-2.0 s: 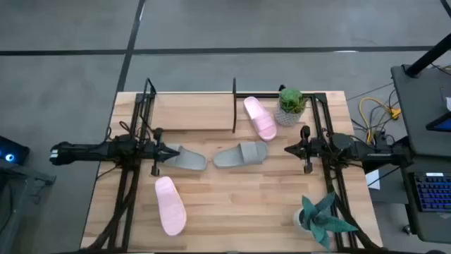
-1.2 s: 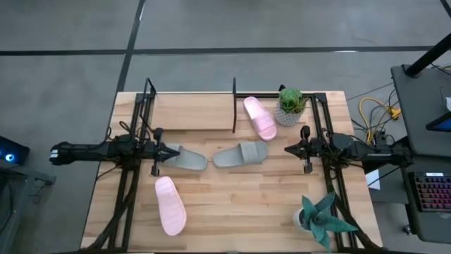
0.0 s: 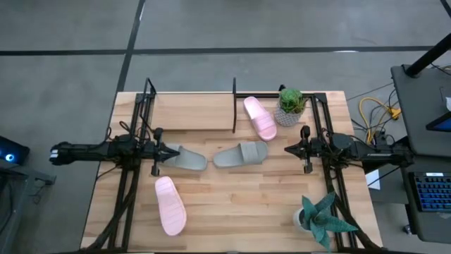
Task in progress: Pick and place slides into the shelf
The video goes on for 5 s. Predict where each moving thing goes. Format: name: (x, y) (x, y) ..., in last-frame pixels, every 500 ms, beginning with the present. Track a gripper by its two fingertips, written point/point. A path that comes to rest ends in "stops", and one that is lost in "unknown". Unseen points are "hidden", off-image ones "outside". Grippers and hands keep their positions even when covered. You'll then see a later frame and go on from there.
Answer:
robot's left gripper: (180, 154)/(180, 154) (180, 154)/(180, 154) (180, 154)/(180, 154) (180, 154)/(180, 154) (180, 154)/(180, 154) (179, 151)/(179, 151) (180, 140)/(180, 145) (175, 127)/(177, 136) stops
robot's right gripper: (284, 149)/(284, 149) (284, 149)/(284, 149) (284, 149)/(284, 149) (284, 149)/(284, 149) (284, 149)/(284, 149) (287, 139)/(287, 139) (280, 138)/(283, 129) (266, 137)/(268, 126) (261, 134)/(262, 125) (263, 135)/(264, 127) (267, 131)/(268, 123)

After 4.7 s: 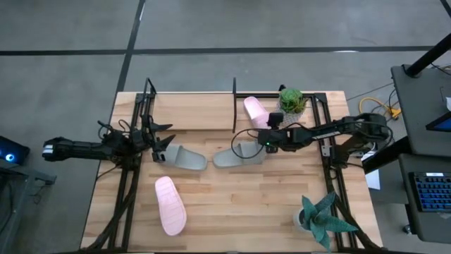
pink slide sandal: (261, 119) (261, 119) (260, 118) (260, 117) (261, 111) (261, 98) (244, 88) (229, 90) (218, 94) (216, 100) (207, 120)
robot's left gripper: (174, 126)/(177, 135) (174, 126)/(177, 135) (174, 127)/(177, 135) (174, 126)/(177, 135) (174, 126)/(177, 135) (174, 126)/(176, 135) (174, 127)/(177, 135) (173, 126)/(177, 134) (177, 125)/(181, 134) (178, 126)/(182, 134) (185, 129)/(189, 136)
robot's right gripper: (266, 131)/(267, 123) (266, 129)/(266, 121) (266, 125)/(267, 117) (266, 121)/(267, 120) (266, 114)/(266, 114) (272, 102)/(272, 102) (257, 95)/(257, 95) (231, 95)/(231, 95) (228, 97)/(228, 97) (227, 101)/(227, 101) (217, 117)/(217, 117)

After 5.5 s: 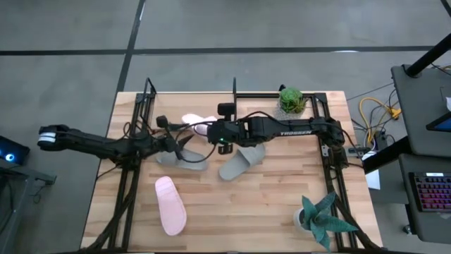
pink slide sandal: (204, 127) (203, 131) (202, 130) (202, 129) (202, 131) (204, 132) (205, 134) (208, 132) (215, 116) (217, 106) (218, 106)
robot's left gripper: (188, 124)/(192, 134) (193, 124)/(197, 135) (198, 129)/(198, 131) (197, 129)/(198, 131) (196, 128)/(197, 130) (197, 130)/(198, 132) (198, 134)/(199, 136) (197, 131)/(199, 136) (195, 125)/(200, 137) (203, 125)/(207, 137) (214, 119)/(216, 131)
robot's right gripper: (216, 123)/(216, 123) (215, 127)/(215, 127) (215, 126)/(215, 126) (218, 121)/(218, 117) (226, 146)/(224, 134) (225, 149)/(222, 138) (222, 146)/(220, 138) (223, 138)/(222, 137) (225, 128)/(225, 127) (225, 119)/(225, 118) (225, 118)/(225, 117)

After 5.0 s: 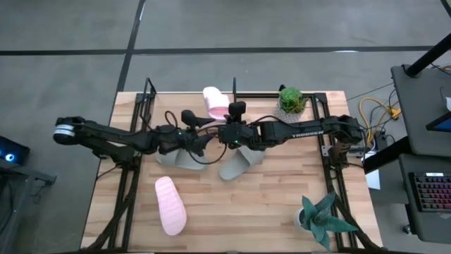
robot's left gripper: (214, 119)/(216, 131) (218, 117)/(220, 127) (219, 121)/(219, 121) (217, 118)/(218, 122) (217, 118)/(218, 120) (218, 121)/(218, 121) (215, 128)/(215, 129) (214, 125)/(214, 126) (218, 121)/(218, 122) (219, 120)/(218, 124) (217, 119)/(217, 128)
robot's right gripper: (225, 118)/(225, 117) (225, 118)/(225, 118) (226, 119)/(225, 118) (226, 119)/(225, 119) (226, 119)/(225, 119) (227, 121)/(227, 116) (234, 118)/(236, 110) (237, 123)/(239, 115) (238, 126)/(239, 119) stops

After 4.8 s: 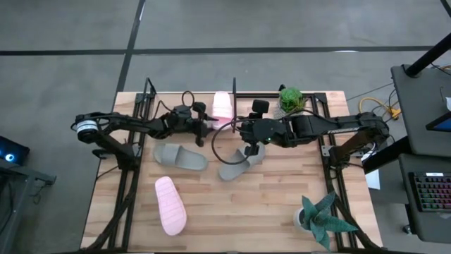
robot's left gripper: (217, 119)/(217, 125) (216, 119)/(216, 131) (214, 113)/(216, 126) (213, 113)/(215, 125) (216, 109)/(218, 120) (219, 113)/(220, 118) (221, 114)/(221, 114) (221, 114)/(221, 114) (222, 114)/(223, 117) (221, 112)/(221, 122) (220, 113)/(221, 124)

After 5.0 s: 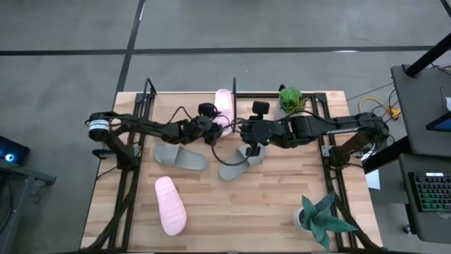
robot's left gripper: (220, 112)/(221, 124) (217, 130)/(215, 145) (207, 136)/(205, 151) (206, 140)/(204, 154) (204, 141)/(204, 154) (206, 150)/(206, 163) (198, 173)/(198, 189) (199, 200)/(198, 218) (186, 211)/(187, 228) (177, 222)/(179, 239) (171, 225)/(174, 241)
robot's right gripper: (240, 126)/(240, 122) (243, 126)/(243, 122) (247, 133)/(248, 129) (252, 137)/(253, 135) (250, 137)/(251, 134) (250, 137)/(251, 135) (250, 137)/(251, 135) (248, 140)/(249, 137) stops

